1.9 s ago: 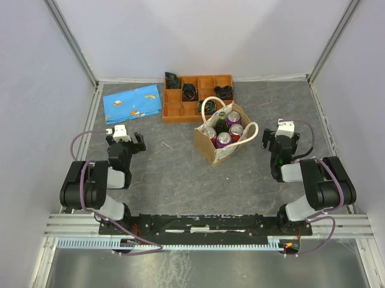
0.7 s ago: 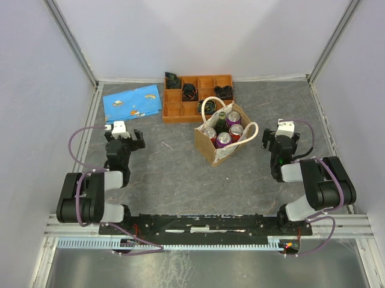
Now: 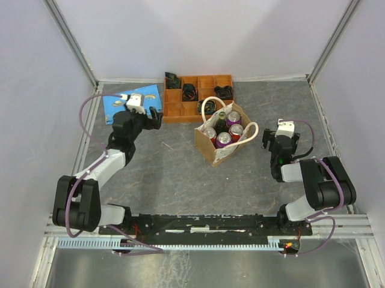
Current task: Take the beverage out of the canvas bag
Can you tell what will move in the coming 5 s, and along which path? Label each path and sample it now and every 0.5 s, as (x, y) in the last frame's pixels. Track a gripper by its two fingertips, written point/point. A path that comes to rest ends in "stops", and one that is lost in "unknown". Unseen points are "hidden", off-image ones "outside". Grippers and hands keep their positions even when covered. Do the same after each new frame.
robot's left gripper: (147, 110)/(163, 113) (196, 103)/(197, 103) (219, 120)/(223, 126) (227, 125)/(234, 133) (217, 124)/(230, 139) (217, 127)/(231, 141) (219, 128)/(232, 142) (221, 132)/(230, 142) (219, 131)/(233, 146) (219, 126)/(234, 141) (220, 130)/(234, 145)

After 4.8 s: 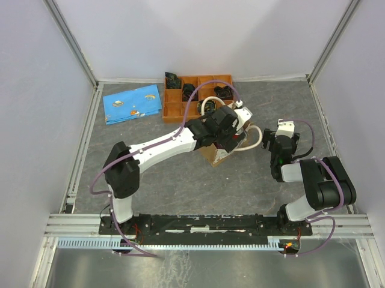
purple soda can: (223, 142) hidden hidden hidden hidden (224, 139) hidden (156, 121) (158, 129) (164, 131) (168, 131)
robot's left gripper: (220, 128)/(234, 144) (220, 131)/(235, 146) (220, 133)/(234, 147) (221, 134)/(231, 145) (221, 134)/(231, 144) (219, 121)/(231, 132) (198, 100)/(212, 111) (144, 103)/(161, 107) (148, 123)/(163, 126) (157, 123)/(172, 126) (161, 124)/(175, 126)

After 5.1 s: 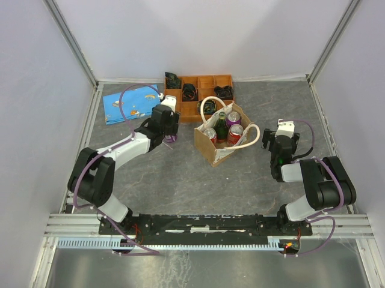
robot's left gripper: (161, 123)/(175, 126) (159, 122)/(176, 125) (158, 112)/(178, 116) (184, 96)/(205, 105) (221, 115)/(237, 131) (226, 118)/(240, 133) (208, 116)/(224, 128) (208, 122)/(223, 134) (210, 124)/(225, 135) (206, 127)/(221, 138) (205, 129)/(220, 140)

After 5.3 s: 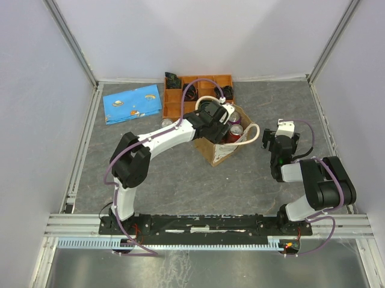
red cola can: hidden hidden (210, 133) (208, 125) hidden (173, 144) (177, 144) stops
robot's left gripper: (208, 132)/(218, 140) (207, 132)/(218, 140) (207, 122)/(219, 131) (200, 110)/(214, 119) (172, 106)/(189, 114) (166, 133)/(180, 140) (170, 136)/(184, 141) (170, 138)/(184, 143) (168, 136)/(187, 143) (173, 115)/(192, 122) (218, 112)/(232, 123)

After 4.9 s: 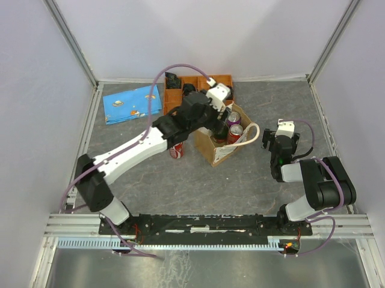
robot's left gripper: (213, 109)/(228, 121) (236, 114)/(243, 120) (238, 116)/(249, 126) (237, 118)/(251, 131) (234, 124)/(249, 138) (231, 123)/(246, 136) (230, 124)/(245, 137) (229, 126)/(243, 139) (231, 129)/(243, 140) stops

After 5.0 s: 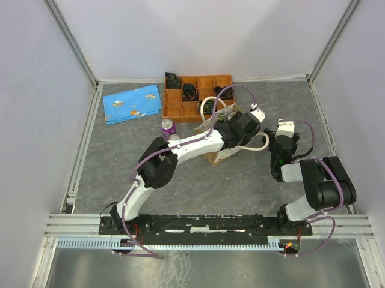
red cola can: hidden hidden (236, 129) hidden hidden hidden (147, 136) (151, 138) stops
robot's left gripper: (232, 128)/(243, 138) (232, 128)/(243, 139) (234, 118)/(247, 129) (220, 102)/(234, 114) (149, 98)/(168, 103) (134, 121)/(151, 122) (136, 130)/(152, 130) (141, 132)/(156, 132) (138, 128)/(158, 128) (148, 108)/(166, 109) (207, 110)/(207, 110)

